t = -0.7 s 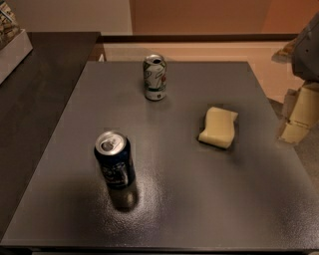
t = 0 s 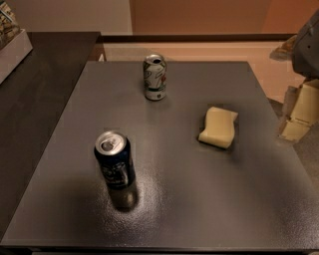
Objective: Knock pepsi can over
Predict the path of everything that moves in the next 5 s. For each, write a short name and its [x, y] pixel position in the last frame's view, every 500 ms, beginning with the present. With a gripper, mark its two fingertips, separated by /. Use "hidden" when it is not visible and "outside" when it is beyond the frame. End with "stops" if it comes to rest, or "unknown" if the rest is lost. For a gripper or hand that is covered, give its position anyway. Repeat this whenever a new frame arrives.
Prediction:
dark blue Pepsi can: [115, 160] [115, 160] [115, 160] [115, 160] [115, 160] [115, 160] [115, 160] [114, 157] [113, 154] [112, 149] [114, 138]
robot gripper with beige fingers: [283, 143]/[271, 55] [255, 145]/[244, 57] [227, 147]/[217, 58] [193, 154]/[189, 64] [166, 167]/[163, 76] [144, 182]/[139, 90] [127, 196]/[122, 104] [119, 186]/[115, 112] [111, 175]/[109, 121] [105, 164]/[105, 125] [107, 153]/[107, 115]

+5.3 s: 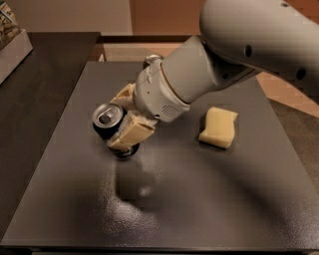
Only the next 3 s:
dark blue Pepsi can: [116, 130] [127, 123] [139, 125] [142, 128] [143, 133] [139, 143] [132, 166]
robot gripper with beige fingers: [109, 146]/[109, 107] [123, 140]/[117, 102] [137, 141]/[126, 103] [141, 147]/[127, 108] [143, 153]/[127, 114] [146, 163]/[122, 114] [158, 183]/[112, 104]

